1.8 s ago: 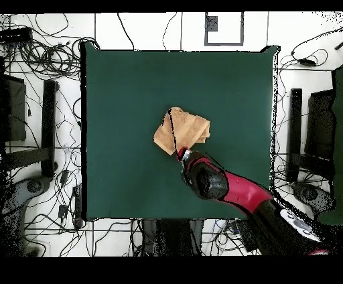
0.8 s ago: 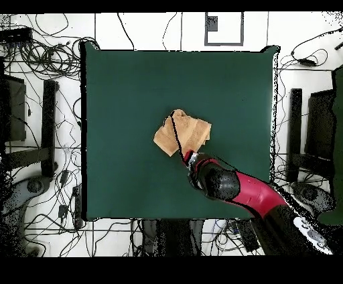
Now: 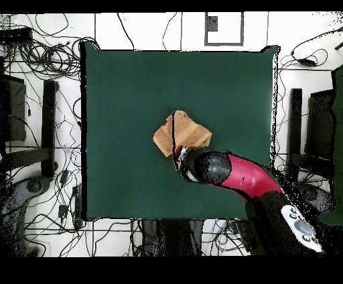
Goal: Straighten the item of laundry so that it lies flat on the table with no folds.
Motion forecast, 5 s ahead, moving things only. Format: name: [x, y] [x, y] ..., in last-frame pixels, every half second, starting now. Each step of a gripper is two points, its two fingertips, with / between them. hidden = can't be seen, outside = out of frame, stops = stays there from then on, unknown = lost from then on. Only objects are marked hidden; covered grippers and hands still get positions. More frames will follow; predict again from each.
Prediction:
tan towel: [182, 136] [182, 134] [182, 133] [182, 130] [183, 127] [183, 124] [184, 122] [185, 121] [185, 119] [182, 117] [176, 109]
gripper: [186, 154]/[186, 154] [188, 142]/[188, 142] [193, 137]/[193, 137] [193, 127]/[193, 127] [190, 114]/[190, 114] [189, 102]/[189, 102] [193, 97]/[193, 97] [191, 91]/[191, 91] [194, 85]/[194, 85] [186, 81]/[186, 81] [167, 73]/[167, 73]

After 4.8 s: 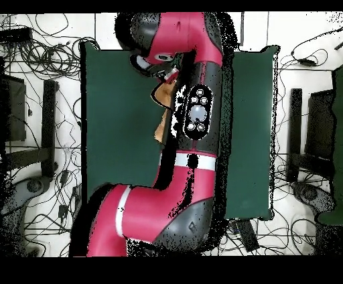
tan towel: [177, 112] [174, 103] [174, 102] [174, 102] [175, 103] [176, 104] stops
gripper: [170, 76]/[170, 76] [164, 61]/[164, 61] [166, 62]/[166, 62] [168, 65]/[168, 65] [173, 68]/[173, 68] [173, 75]/[174, 76] [174, 79]/[181, 88] [181, 90]/[189, 99] [182, 93]/[190, 101] [180, 93]/[188, 101] [173, 88]/[181, 96]

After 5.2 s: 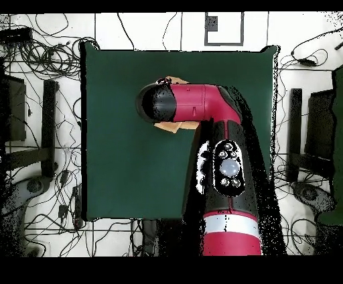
tan towel: [178, 105] [178, 105] [178, 105] [178, 105] [178, 108] [178, 111] [178, 115] [177, 119] [177, 123] [171, 125] [165, 128]
gripper: [173, 87]/[181, 96] [177, 91]/[177, 91] [178, 91]/[178, 91] [182, 93]/[182, 93] [187, 93]/[187, 93] [194, 99]/[194, 99] [197, 103]/[197, 103] [191, 118]/[191, 118] [189, 130]/[189, 130] [167, 133]/[167, 133] [146, 142]/[146, 142]

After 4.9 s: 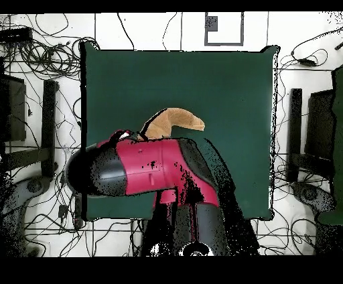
tan towel: [165, 128] [164, 128] [167, 128] [168, 129] [171, 128] [180, 129] [186, 131] [185, 129] [183, 128] [179, 129] [174, 131]
gripper: [151, 139]/[151, 139] [144, 142]/[144, 142] [146, 139]/[146, 139] [150, 147]/[150, 147] [164, 148]/[164, 148] [212, 149]/[212, 149] [218, 154]/[218, 154] [209, 150]/[209, 150] [201, 150]/[201, 150] [185, 149]/[185, 149] [167, 154]/[167, 154]

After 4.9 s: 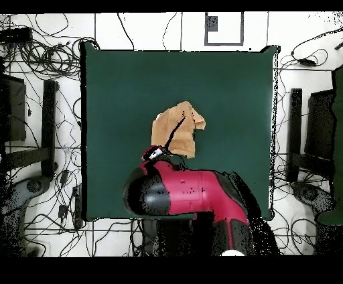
tan towel: [176, 130] [168, 134] [153, 142] [148, 144] [156, 141] [168, 140] [169, 139] [163, 134] [160, 122] [160, 117] [162, 117]
gripper: [171, 152]/[171, 152] [154, 163]/[154, 163] [132, 168]/[132, 168] [129, 164]/[129, 164] [147, 151]/[147, 151] [181, 144]/[181, 144] [186, 140]/[186, 140] [178, 131]/[178, 131] [171, 111]/[171, 111] [173, 99]/[173, 99] [178, 99]/[178, 99]

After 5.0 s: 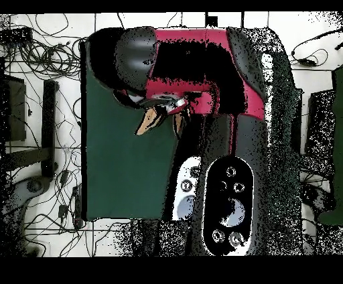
tan towel: [162, 117] [176, 113] [193, 102] [203, 102] [200, 99] [198, 101] [182, 102] [162, 104] [162, 108] [167, 114] [169, 118]
gripper: [179, 100]/[179, 100] [189, 91]/[189, 91] [206, 74]/[206, 74] [213, 70]/[213, 70] [211, 68]/[211, 68] [207, 70]/[207, 70] [184, 69]/[184, 69] [155, 71]/[155, 71] [159, 78]/[159, 78] [166, 89]/[166, 89] [163, 98]/[163, 98]

